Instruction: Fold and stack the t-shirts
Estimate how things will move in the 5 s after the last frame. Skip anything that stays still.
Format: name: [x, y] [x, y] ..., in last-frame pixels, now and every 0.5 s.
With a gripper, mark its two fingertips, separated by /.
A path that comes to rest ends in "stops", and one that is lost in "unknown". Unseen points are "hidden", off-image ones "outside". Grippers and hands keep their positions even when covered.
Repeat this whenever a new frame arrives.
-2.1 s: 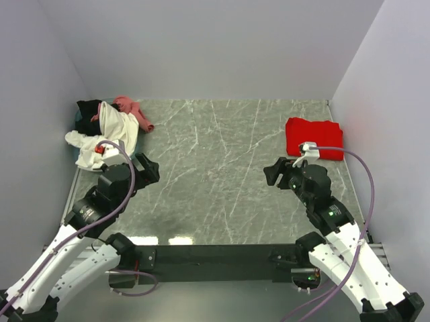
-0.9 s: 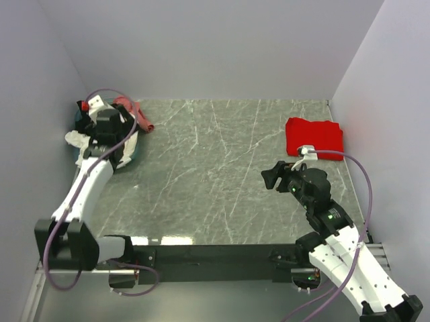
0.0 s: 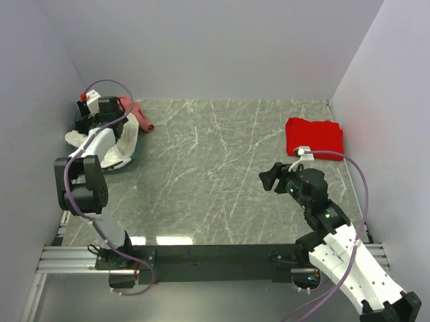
cream t-shirt: [119, 129] [120, 129] [124, 94] [180, 132] [215, 166] [215, 181] [215, 181] [216, 185] [221, 196] [225, 207] [222, 210]
robot's left gripper: [100, 132]/[116, 120] [111, 116]/[111, 116] [108, 58]/[108, 58] [150, 52]/[150, 52] [169, 136]/[180, 132] [196, 195]/[209, 196] [212, 213]/[228, 214] [220, 209]/[220, 209] [173, 148]/[174, 148] [161, 176]/[180, 171] [179, 214]/[198, 213]
robot's right gripper: [260, 173]/[274, 173] [259, 174]/[274, 173] [258, 175]/[273, 174] [259, 175]/[273, 174] [261, 174]/[276, 174] [249, 184]/[262, 185] [245, 186]/[258, 187] [249, 177]/[249, 177] [275, 127]/[275, 127] [280, 157]/[283, 157] [256, 172]/[266, 173]

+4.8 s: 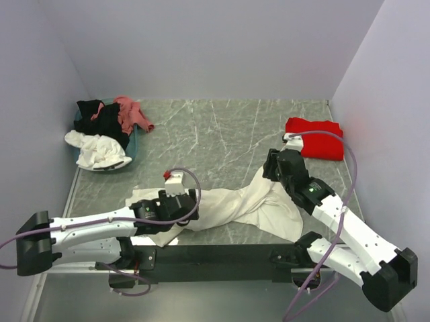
cream t-shirt: [223, 210] [221, 211] [222, 210] [225, 208] [226, 207] [236, 191] [245, 187] [239, 188] stops
robot's left gripper: [179, 207]/[197, 207] [185, 220]/[204, 221] [188, 219]/[207, 220] [187, 220]/[206, 220] [185, 219]/[202, 219] [191, 195]/[191, 195] [212, 200]/[217, 201] [210, 226]/[216, 229] [200, 222]/[210, 224] [174, 218]/[184, 217] [176, 221]/[185, 220]
robot's right gripper: [264, 165]/[275, 166] [254, 185]/[267, 187] [261, 184]/[274, 187] [270, 177]/[283, 182] [276, 180]/[276, 180] [290, 149]/[290, 149] [293, 145]/[293, 145] stops

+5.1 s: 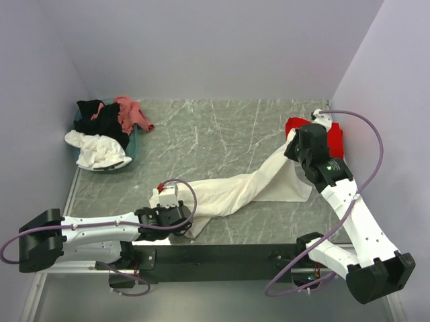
cream t-shirt: [239, 188] [239, 188] [239, 187] [232, 185] [223, 181] [201, 142] [214, 172] [218, 207] stops
robot's left gripper: [176, 221]/[185, 220] [181, 220]/[183, 220] [178, 207]/[180, 207] [179, 219]/[179, 219] [164, 148]/[164, 148] [97, 90]/[97, 90] [100, 96]/[100, 96] [137, 150]/[137, 150] stops
robot's right gripper: [290, 146]/[290, 146] [289, 147]/[289, 147] [289, 147]/[289, 147] [288, 150]/[288, 150] [290, 135]/[290, 135] [314, 106]/[314, 106] [305, 128]/[305, 128] [267, 172]/[279, 174] [262, 171]/[273, 174] [263, 174]/[273, 177] [264, 176]/[273, 179]

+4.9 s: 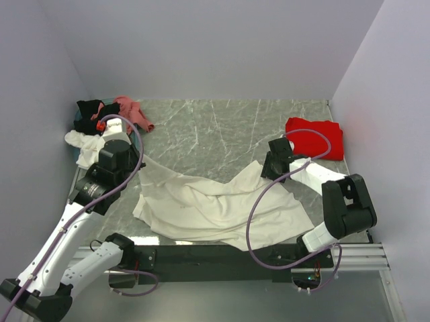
cream t-shirt: [218, 207] [218, 207] [218, 207] [219, 202] [222, 186] [226, 170] [218, 112] [205, 100] [202, 158] [218, 167] [219, 127]
robot's left gripper: [138, 152]/[138, 152] [137, 152]/[137, 152] [136, 152]/[136, 152] [136, 150]/[136, 150] [129, 124]/[129, 124] [164, 107]/[164, 107] [136, 21]/[136, 21] [111, 47]/[111, 47] [68, 55]/[68, 55] [137, 41]/[137, 41] [134, 13]/[134, 13]
robot's right gripper: [264, 176]/[273, 179] [266, 178]/[270, 179] [271, 175]/[271, 175] [284, 152]/[284, 152] [328, 129]/[328, 129] [290, 114]/[290, 114] [303, 34]/[303, 34] [332, 66]/[332, 66] [381, 75]/[381, 75] [326, 58]/[326, 58] [327, 29]/[327, 29]

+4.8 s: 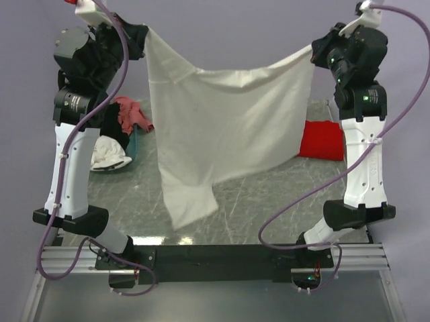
cream t-shirt: [222, 124] [215, 132] [210, 141] [216, 147] [216, 157] [217, 164] [218, 165] [217, 167] [215, 169] stops
robot's left gripper: [146, 26]/[146, 26] [130, 68]/[130, 68] [164, 178]/[164, 178] [163, 188]/[163, 188] [158, 210]/[158, 209] [151, 211]/[164, 206] [170, 188]/[184, 183] [188, 196]/[204, 195] [178, 209]/[194, 207] [173, 214]/[189, 211] [186, 185]/[204, 183]
robot's right gripper: [315, 41]/[315, 41] [316, 79]/[316, 79] [301, 138]/[301, 138] [310, 151]/[310, 151] [316, 166]/[316, 166] [311, 164]/[323, 169] [267, 167]/[278, 169] [240, 182]/[252, 184] [231, 191]/[243, 191] [234, 206]/[247, 207] [246, 181]/[261, 183]

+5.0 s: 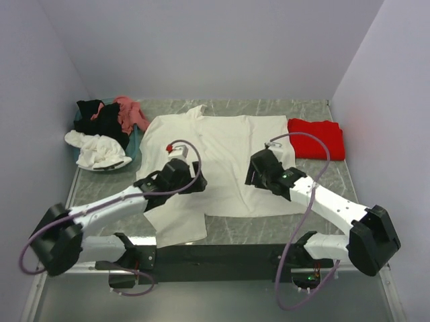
cream t-shirt: [214, 170] [214, 170] [213, 171] [213, 175] [215, 182] [216, 184] stops
robot's left gripper: [188, 184]/[206, 182] [197, 184]/[215, 185] [196, 185]/[212, 184] [199, 192]/[215, 193] [193, 199]/[211, 199] [189, 122]/[208, 118] [186, 116]/[203, 114] [187, 119]/[204, 118] [195, 121]/[195, 121] [204, 126]/[204, 126] [195, 146]/[212, 146]
robot's right gripper: [248, 179]/[263, 182] [252, 182]/[266, 185] [246, 184]/[259, 187] [258, 199]/[273, 204] [264, 190]/[280, 196] [253, 165]/[268, 168] [247, 167]/[262, 169] [246, 167]/[261, 169] [245, 168]/[260, 170] [245, 170]/[259, 171] [244, 173]/[259, 174]

